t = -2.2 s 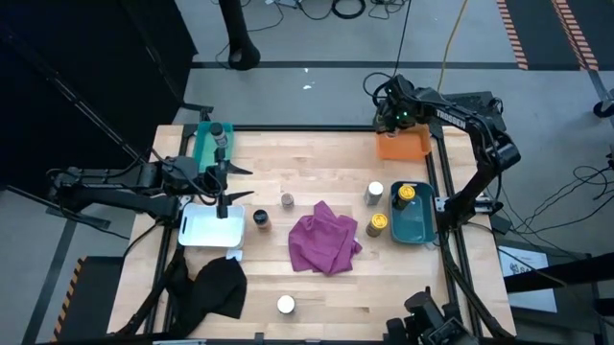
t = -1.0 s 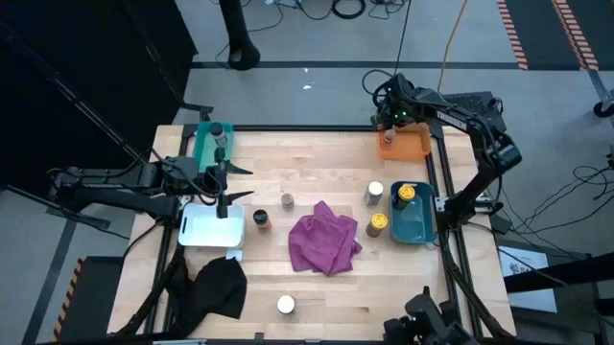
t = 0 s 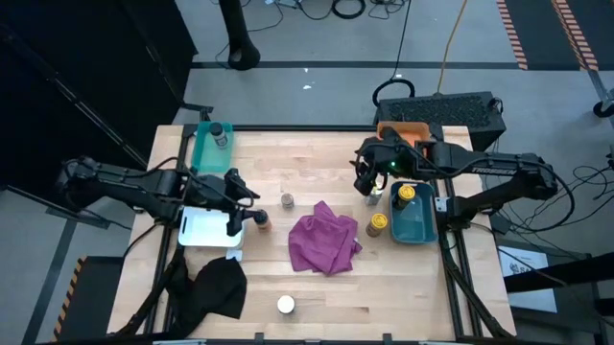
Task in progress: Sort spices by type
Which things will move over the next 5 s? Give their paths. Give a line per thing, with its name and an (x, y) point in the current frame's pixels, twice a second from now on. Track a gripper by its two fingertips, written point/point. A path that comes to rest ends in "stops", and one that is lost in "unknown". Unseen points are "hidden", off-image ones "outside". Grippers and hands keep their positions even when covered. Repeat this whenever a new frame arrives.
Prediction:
black-capped bottle of reddish-brown spice: (262, 220) (262, 220) (262, 220) (262, 220) (262, 220) (262, 220) (247, 174) hidden hidden hidden hidden
robot's left gripper: (260, 198)/(262, 214) (256, 213)/(256, 231) (260, 202)/(262, 226) (262, 206)/(264, 229) (263, 207)/(264, 229) (263, 211)/(264, 224) (241, 162)/(249, 174) (206, 135)/(219, 139) (202, 142)/(215, 144) (203, 148)/(216, 149) (211, 149)/(223, 151)

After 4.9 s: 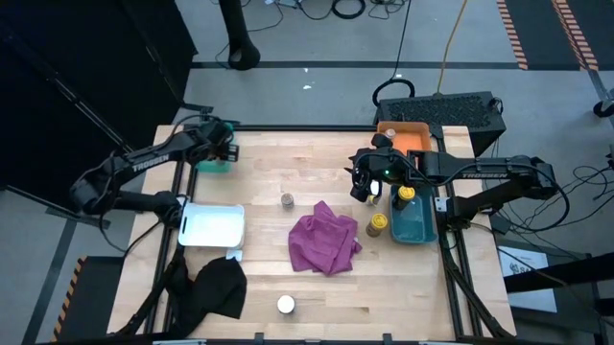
white-capped spice bottle: (373, 194) (373, 194) (373, 194) (373, 194) (373, 194) (373, 194) (373, 194) (373, 194) (373, 194) (353, 186) (323, 176)
robot's left gripper: (211, 149)/(223, 151) (210, 147)/(225, 150) (204, 142)/(219, 146) (226, 141)/(240, 150) (254, 166)/(259, 183) (259, 161)/(263, 180) (259, 161)/(264, 179) (259, 161)/(263, 179) (259, 161)/(263, 179) (262, 162)/(266, 180) (288, 169)/(290, 188)
robot's right gripper: (346, 167)/(349, 160) (346, 168)/(350, 160) (346, 168)/(350, 160) (339, 173)/(343, 166) (336, 181)/(340, 174) (363, 181)/(369, 177) (377, 186)/(387, 180) (370, 190)/(383, 181) (368, 195)/(379, 186) (365, 187)/(373, 180) (322, 174)/(330, 165)

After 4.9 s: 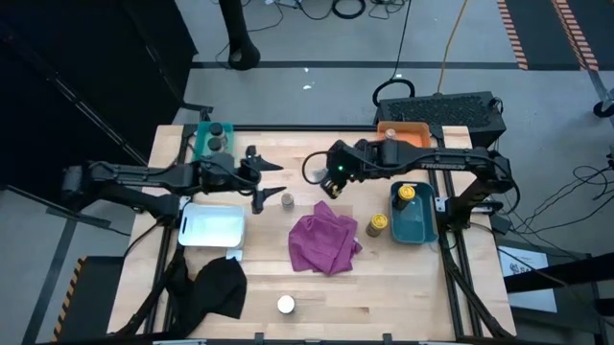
white-capped spice bottle: (325, 176) (316, 174) (308, 172) (303, 177) (299, 184) (295, 191) (295, 199) (295, 199) (296, 197) (306, 196) (319, 195)
robot's left gripper: (283, 168)/(285, 187) (296, 163)/(300, 181) (300, 166)/(305, 184) (302, 168)/(306, 181) (305, 173)/(307, 187) (298, 190)/(296, 205) (299, 197)/(296, 212) (300, 194)/(297, 210) (301, 194)/(298, 209) (300, 181)/(300, 205) (296, 173)/(296, 198)
robot's right gripper: (331, 173)/(338, 165) (313, 171)/(320, 162) (311, 171)/(318, 162) (311, 171)/(319, 161) (319, 164)/(328, 148) (312, 203)/(315, 184) (302, 210)/(303, 190) (300, 209)/(300, 189) (299, 205)/(299, 192) (309, 199)/(310, 187) (321, 201)/(322, 190)

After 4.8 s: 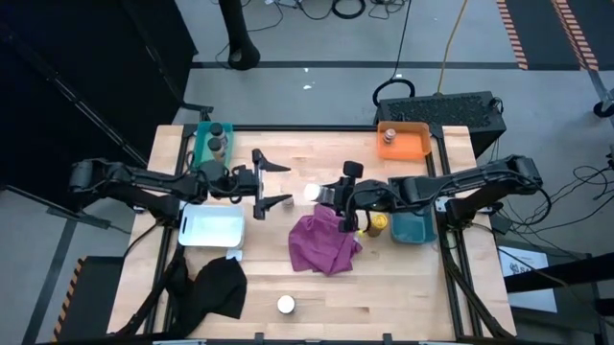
white-capped spice bottle: (319, 195) (319, 196) (319, 196) (314, 192) (291, 187) (264, 209) (237, 217) (224, 212) (230, 216) stops
robot's left gripper: (291, 170)/(292, 196) (306, 179)/(305, 204) (317, 182)/(315, 208) (316, 185)/(316, 200) (289, 174)/(295, 187) (246, 189)/(256, 195) (233, 214)/(240, 226) (217, 202)/(227, 212) (218, 205)/(231, 212) (221, 206)/(232, 211) (206, 213)/(214, 217)
robot's right gripper: (322, 201)/(324, 189) (321, 201)/(322, 190) (320, 201)/(322, 190) (320, 201)/(322, 190) (321, 204)/(326, 179) (321, 187)/(327, 165) (317, 188)/(322, 165) (316, 192)/(320, 168) stops

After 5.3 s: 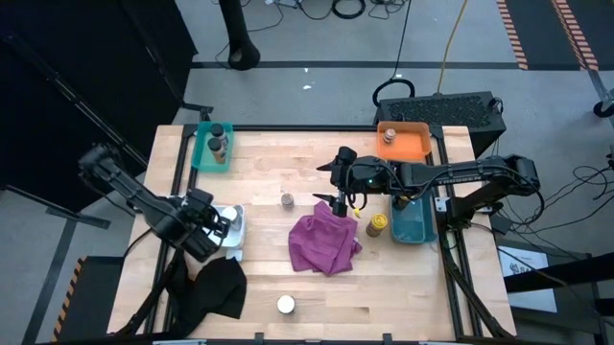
small silver-capped shaker with brown spice: (288, 201) (288, 201) (288, 201) (288, 201) (288, 201) (288, 201) (288, 201) (288, 201) (288, 201) (289, 200) (298, 188)
robot's left gripper: (213, 210)/(214, 210) (221, 216)/(221, 217) (218, 218)/(218, 218) (246, 203)/(246, 203) (266, 203)/(266, 203) (266, 177)/(266, 178) (265, 173)/(265, 174) stops
robot's right gripper: (314, 193)/(318, 170) (314, 193)/(318, 170) (314, 193)/(318, 170) (317, 190)/(323, 169) (319, 176)/(327, 156) (303, 193)/(309, 171) (286, 203)/(292, 184) (282, 209)/(287, 190) (283, 206)/(286, 193) (284, 202)/(286, 195) (298, 180)/(301, 173)

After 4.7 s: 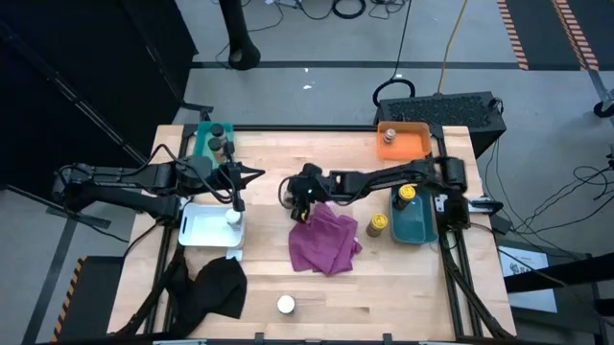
small silver-capped shaker with brown spice: (290, 198) (304, 182) (302, 185) (296, 194) hidden hidden hidden hidden hidden hidden hidden
robot's right gripper: (287, 197)/(289, 190) (305, 173)/(308, 167) (302, 183)/(305, 177) (295, 192)/(299, 183) (295, 199)/(300, 182) (296, 197)/(298, 183) (296, 191)/(298, 183) (343, 139)/(350, 134) (388, 124)/(397, 123) (405, 132)/(413, 132) (403, 130)/(411, 131)

